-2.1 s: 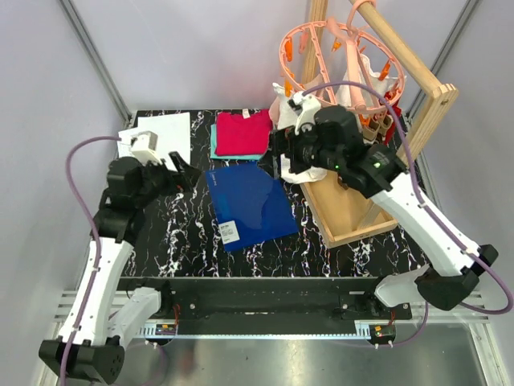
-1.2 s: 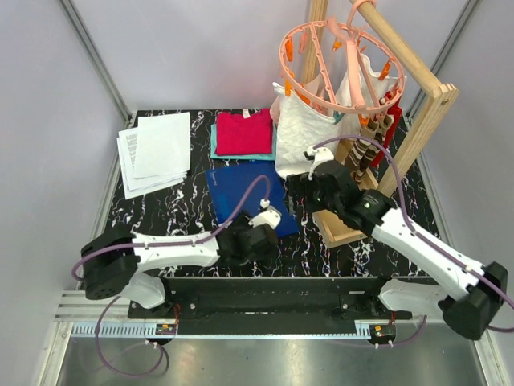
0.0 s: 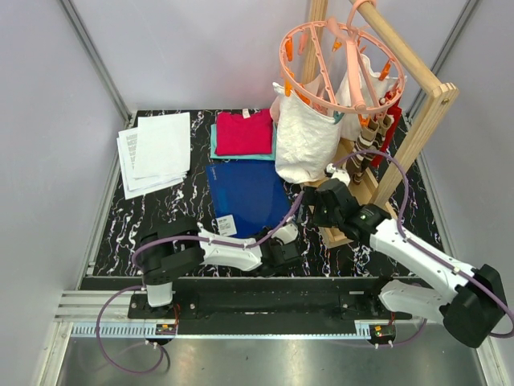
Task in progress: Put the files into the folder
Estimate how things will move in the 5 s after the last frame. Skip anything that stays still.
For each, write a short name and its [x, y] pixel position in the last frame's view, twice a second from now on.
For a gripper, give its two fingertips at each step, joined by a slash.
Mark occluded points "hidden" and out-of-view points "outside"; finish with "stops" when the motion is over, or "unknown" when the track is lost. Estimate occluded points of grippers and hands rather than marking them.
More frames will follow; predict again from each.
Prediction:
wooden drying rack with laundry: [361, 125] [361, 125] [361, 125] [361, 125] [361, 125] [365, 124] [373, 124] stops
robot's left gripper: [249, 236]/[249, 236] [251, 234]/[253, 235] [213, 211]/[230, 210] [201, 207]/[217, 198] [219, 221]/[226, 217] [221, 229]/[222, 227] [215, 234]/[225, 227] [216, 233]/[224, 227] [217, 231]/[224, 226] [217, 231]/[224, 226] [218, 232]/[222, 229]
robot's right gripper: [297, 213]/[322, 217] [289, 214]/[310, 224] [266, 231]/[281, 239] [257, 231]/[269, 242] [259, 230]/[270, 241] [271, 231]/[280, 241] [278, 220]/[294, 229] [275, 222]/[294, 223] [267, 221]/[285, 221] [252, 223]/[268, 226] [271, 222]/[292, 222]

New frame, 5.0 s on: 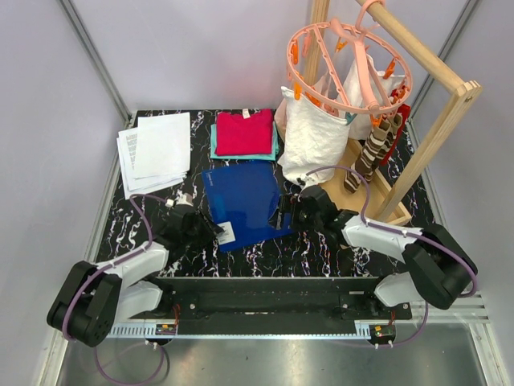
robot's left gripper: [218, 232]/[222, 229] [210, 236]/[221, 230] [214, 230]/[224, 224] [212, 228]/[223, 221] [193, 216]/[217, 208] [190, 209]/[206, 199] [208, 219]/[212, 216] [218, 227]/[221, 225] stops
robot's right gripper: [269, 222]/[291, 224] [272, 224]/[294, 221] [264, 220]/[285, 217] [263, 213]/[282, 214] [267, 221]/[288, 226] [242, 236]/[256, 248] [245, 238]/[254, 250] [250, 239]/[257, 249] stops

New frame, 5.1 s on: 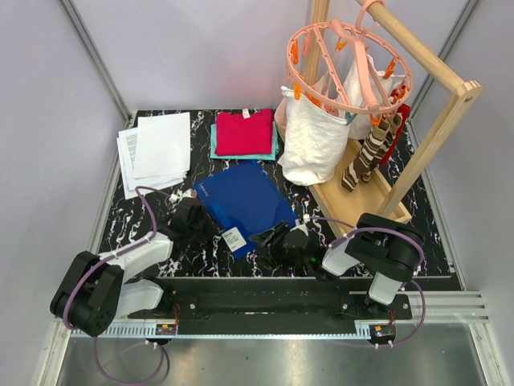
blue folder: [244, 207] [244, 206] [242, 205] [232, 206] [221, 209] [223, 212] [228, 217] [231, 223] [233, 227] [229, 223] [223, 220]
robot's left gripper: [220, 230]/[223, 228] [220, 230]/[223, 228] [221, 231]/[224, 228] [199, 219]/[220, 206] [185, 202]/[205, 180] [190, 202]/[205, 183] [185, 208]/[185, 208] [183, 215]/[183, 215] [185, 213]/[185, 213] [175, 209]/[175, 209] [132, 230]/[152, 209]
robot's right gripper: [250, 237]/[254, 246] [251, 233]/[256, 242] [254, 234]/[254, 234] [244, 232]/[244, 232] [235, 240]/[235, 240] [237, 241]/[237, 241] [233, 261]/[253, 239] [254, 213]/[278, 205] [230, 222]/[249, 216] [228, 228]/[244, 221] [223, 221]/[237, 216]

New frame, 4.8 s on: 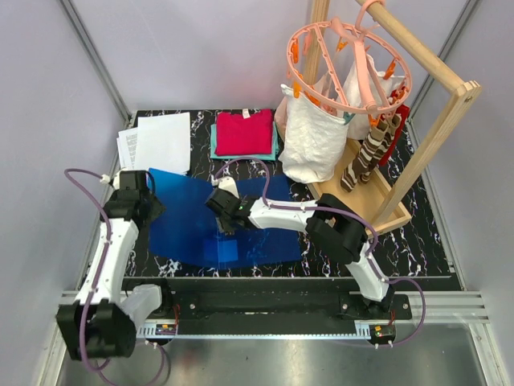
robot's left gripper: [150, 217]/[159, 210] [134, 181]/[158, 163] [192, 196]/[195, 192] [182, 207]/[184, 204] [207, 212]/[215, 206] [220, 211]/[226, 207] [223, 209]/[224, 208] [220, 209]/[225, 206] [217, 224]/[220, 223] [220, 222]/[220, 221] [219, 220]/[220, 220]
robot's right gripper: [225, 225]/[237, 220] [222, 220]/[237, 214] [222, 218]/[237, 213] [221, 217]/[240, 213] [235, 233]/[240, 232] [231, 230]/[236, 230] [232, 228]/[234, 228] [230, 227]/[230, 227] [232, 226]/[232, 226] [234, 227]/[234, 227] [233, 221]/[233, 221]

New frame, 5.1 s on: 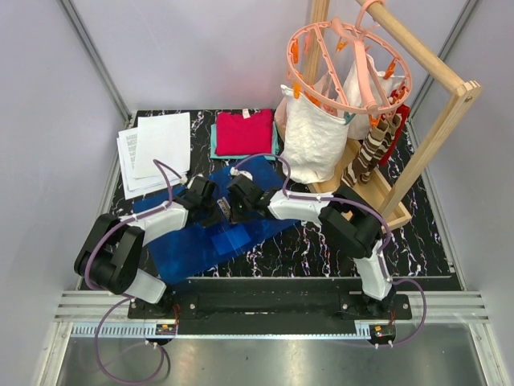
blank white paper sheet: [162, 146] [162, 146] [162, 146] [162, 146] [162, 146] [162, 146] [162, 146] [162, 146] [160, 148] [151, 156] [139, 166]
robot's left gripper: [219, 220]/[220, 220] [210, 222]/[221, 219] [185, 210]/[205, 203] [164, 175]/[177, 166] [181, 151]/[197, 150] [181, 162]/[191, 163] [180, 162]/[190, 163] [182, 164]/[187, 165] [183, 164]/[183, 164] [175, 116]/[175, 116] [197, 149]/[200, 147]
robot's right gripper: [233, 220]/[233, 220] [227, 211]/[235, 211] [224, 218]/[241, 218] [226, 200]/[248, 196] [242, 200]/[265, 194] [252, 201]/[275, 195] [251, 202]/[274, 197] [251, 201]/[273, 197] [250, 200]/[273, 196] [251, 199]/[274, 195] [253, 197]/[275, 194]

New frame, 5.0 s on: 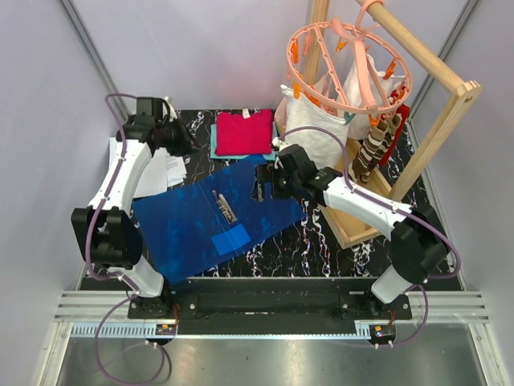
blank white paper sheet: [138, 166] [138, 166] [138, 166] [138, 166] [137, 166] [134, 166] [137, 163] [146, 158] [167, 174] [191, 186] [214, 206]
robot's left gripper: [197, 149]/[200, 147] [142, 154]/[146, 149] [141, 173]/[144, 168] [153, 160]/[167, 156] [152, 181]/[168, 179] [152, 187]/[165, 187] [158, 187]/[158, 187] [156, 164]/[156, 164] [193, 183]/[193, 183] [222, 197]/[222, 197] [212, 195]/[234, 197]
robot's right gripper: [253, 197]/[275, 194] [205, 160]/[225, 162] [173, 168]/[191, 170] [201, 172]/[223, 172] [214, 146]/[236, 146] [216, 154]/[238, 155] [216, 157]/[237, 158] [218, 161]/[238, 162] [222, 154]/[240, 162] [218, 168]/[231, 175] [234, 192]/[234, 192]

